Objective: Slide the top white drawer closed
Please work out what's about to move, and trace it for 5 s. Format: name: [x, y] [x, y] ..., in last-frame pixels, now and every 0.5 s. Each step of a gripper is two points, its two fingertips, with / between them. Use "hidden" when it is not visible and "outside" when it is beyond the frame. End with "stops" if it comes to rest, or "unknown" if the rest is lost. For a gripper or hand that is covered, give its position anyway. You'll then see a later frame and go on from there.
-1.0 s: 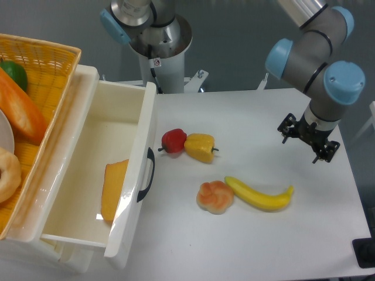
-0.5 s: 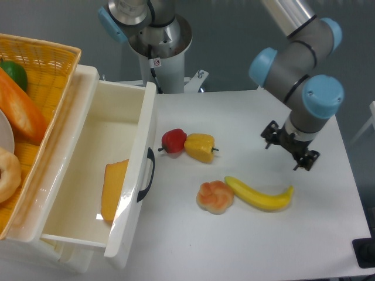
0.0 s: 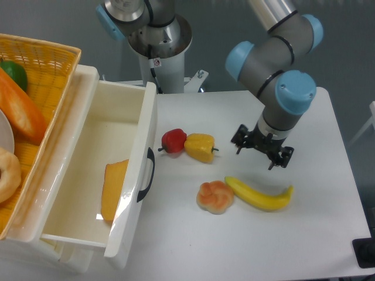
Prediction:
top white drawer with black handle: [102, 170] [102, 170] [102, 170] [102, 170] [100, 169] [90, 168] [75, 167] [65, 166] [55, 165] [50, 164] [50, 164]
orange-yellow bread slice: [115, 190] [115, 190] [115, 190] [115, 190] [114, 190] [106, 189] [95, 188] hidden hidden hidden hidden
gripper: [269, 164]/[240, 149] [248, 174]/[215, 170] [195, 189]/[191, 189] [162, 176]/[162, 176] [153, 173]/[153, 173] [147, 168]/[147, 168] [132, 169]/[132, 169] [121, 167]/[121, 167] [109, 167]/[109, 167] [104, 167]/[104, 167] [165, 176]/[133, 162]

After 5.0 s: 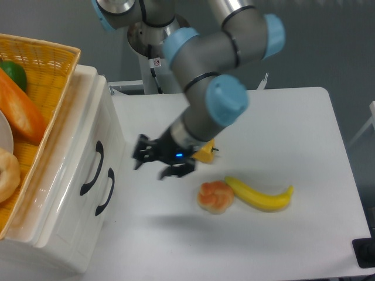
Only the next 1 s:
gripper: [165, 176]/[133, 162] [257, 161]/[222, 155] [315, 147]/[282, 135]

